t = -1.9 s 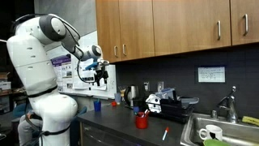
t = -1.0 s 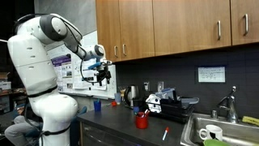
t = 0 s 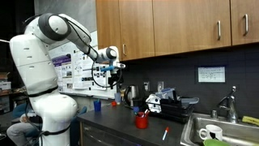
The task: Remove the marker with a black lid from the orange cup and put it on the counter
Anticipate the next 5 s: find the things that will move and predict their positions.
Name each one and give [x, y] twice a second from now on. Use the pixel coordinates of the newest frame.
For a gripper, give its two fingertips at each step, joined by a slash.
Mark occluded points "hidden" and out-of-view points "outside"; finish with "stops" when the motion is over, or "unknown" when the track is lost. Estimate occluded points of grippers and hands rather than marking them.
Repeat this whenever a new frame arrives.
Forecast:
gripper: [120, 89]/[112, 90] [121, 89]/[113, 90] [140, 93]/[131, 94] [143, 94]/[133, 94] [143, 94]/[133, 94] [143, 94]/[133, 94] [143, 94]/[133, 94] [143, 94]/[133, 94] [141, 96]/[131, 96] [121, 111]/[113, 110] [120, 111]/[113, 110]

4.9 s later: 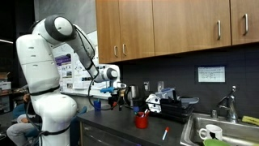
gripper: [120, 111]/[113, 110] [120, 111]/[113, 110] [120, 111]/[113, 110] [120, 111]/[113, 110] [120, 111]/[113, 110] [120, 111]/[113, 110] [121, 110]/[114, 109] [127, 110]/[120, 108] stops

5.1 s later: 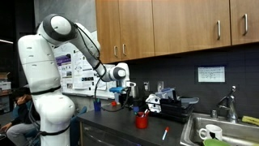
gripper: [130, 111]/[123, 109] [138, 111]/[131, 109] [142, 112]/[135, 110] [142, 113]/[135, 111] [141, 114]/[135, 111] [141, 114]/[136, 112] [140, 115]/[138, 114] [139, 114]/[139, 114] [139, 114]/[139, 114] [140, 113]/[140, 113] [141, 109]/[141, 109]

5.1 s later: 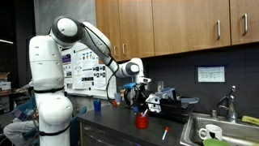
marker with black lid: [142, 114] [141, 109] [139, 104] [135, 100] [128, 97] [122, 95] [118, 96] [115, 99] [112, 101] stops
gripper: [141, 109]/[141, 109] [140, 104]/[140, 104] [138, 97]/[138, 97] [134, 93]/[134, 93] [127, 90]/[127, 90] [122, 90]/[121, 90] [118, 91]/[118, 91] [114, 93]/[114, 93] [112, 95]/[111, 95] stops

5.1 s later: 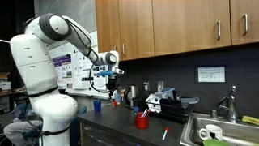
marker with black lid: [112, 102] [111, 102] [110, 102] [110, 102] [111, 103] [111, 105] [111, 107] [111, 110] [111, 111] [111, 111] [109, 119]
gripper: [112, 96]/[111, 96] [111, 96]/[110, 96] [110, 97]/[110, 97] [110, 97]/[110, 97] [110, 97]/[110, 97] [110, 100]/[109, 100] [111, 102]/[110, 102] [111, 105]/[110, 105] [110, 106]/[110, 106] stops

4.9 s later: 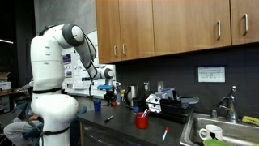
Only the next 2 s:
gripper: [112, 107]/[109, 106] [114, 106]/[107, 105] [114, 105]/[106, 104] [115, 103]/[107, 102] [117, 100]/[110, 99]

